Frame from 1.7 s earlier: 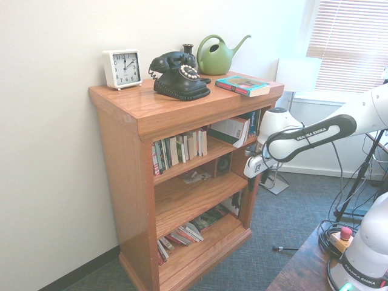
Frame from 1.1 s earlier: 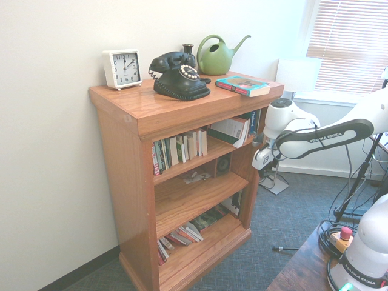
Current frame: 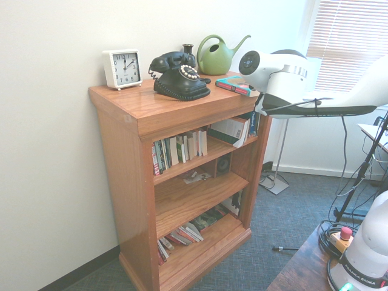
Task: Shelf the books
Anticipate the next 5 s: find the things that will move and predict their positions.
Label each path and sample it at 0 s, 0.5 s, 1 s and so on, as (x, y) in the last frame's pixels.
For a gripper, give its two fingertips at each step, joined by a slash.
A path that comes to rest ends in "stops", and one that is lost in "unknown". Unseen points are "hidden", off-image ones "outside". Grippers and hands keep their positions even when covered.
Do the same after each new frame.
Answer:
teal and red book: (242, 85) hidden hidden hidden (242, 85) (242, 85) (242, 85) (245, 87) (257, 96) (269, 105) (276, 116)
white robot gripper: (262, 110)/(269, 101) (254, 106)/(259, 93) (248, 101)/(251, 86) (246, 98)/(249, 83) (244, 95)/(247, 80) (245, 93)/(247, 82) (246, 92)/(247, 83) (249, 94)/(250, 87) (263, 107)/(266, 102) (277, 121)/(281, 116) (286, 135)/(290, 131)

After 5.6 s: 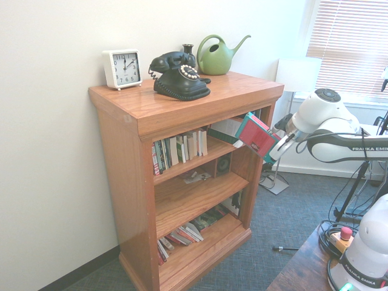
teal and red book: (259, 138) (252, 141) (244, 144) (236, 147) (228, 145) (223, 142) (218, 140) (215, 139) stops
white robot gripper: (272, 156)/(276, 153) (263, 160)/(267, 156) (253, 163)/(258, 160) (244, 167)/(249, 164) (236, 164)/(240, 161) (229, 160)/(233, 157) (223, 156)/(227, 153) (217, 152)/(221, 149) (214, 150)/(219, 147) (214, 152)/(218, 149) (217, 153)/(221, 150)

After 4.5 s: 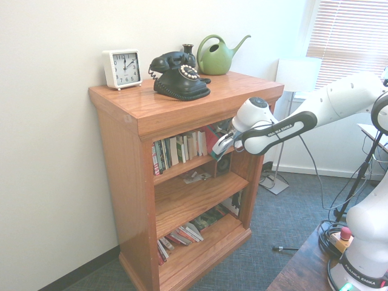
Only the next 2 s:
white robot gripper: (214, 152)/(218, 149) (217, 153)/(221, 150) (218, 154)/(223, 151) (216, 151)/(225, 148) (217, 153)/(227, 149)

